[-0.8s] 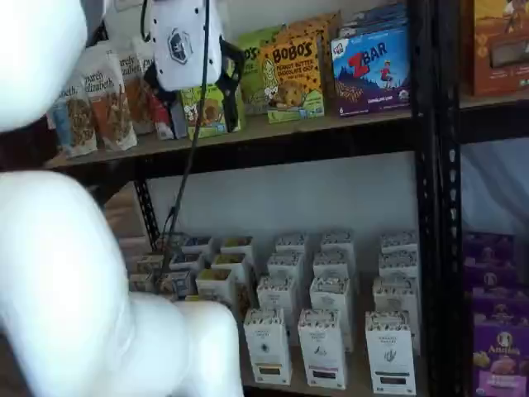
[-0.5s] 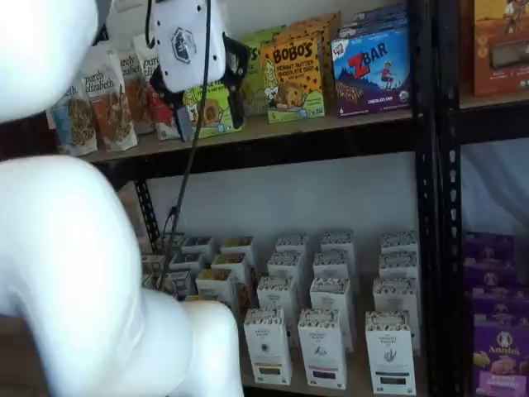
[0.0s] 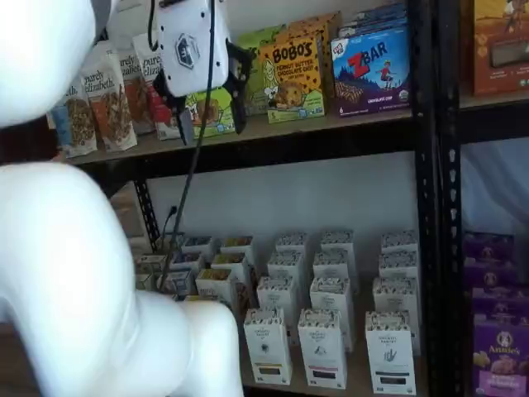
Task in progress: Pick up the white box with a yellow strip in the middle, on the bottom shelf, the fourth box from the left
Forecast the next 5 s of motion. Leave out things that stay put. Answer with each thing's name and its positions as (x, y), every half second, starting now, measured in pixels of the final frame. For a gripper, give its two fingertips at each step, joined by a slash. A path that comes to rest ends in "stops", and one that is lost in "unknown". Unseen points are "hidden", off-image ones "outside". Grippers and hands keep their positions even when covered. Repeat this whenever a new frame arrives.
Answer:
gripper: (190, 131)/(238, 121) (198, 150)/(244, 143) (207, 175)/(251, 168) (212, 197)/(254, 191) (214, 217)/(254, 213) (219, 234)/(256, 230) (221, 249)/(257, 246) (219, 264)/(253, 264) (225, 277)/(259, 276) (229, 283)/(262, 283) (235, 284)/(267, 284)

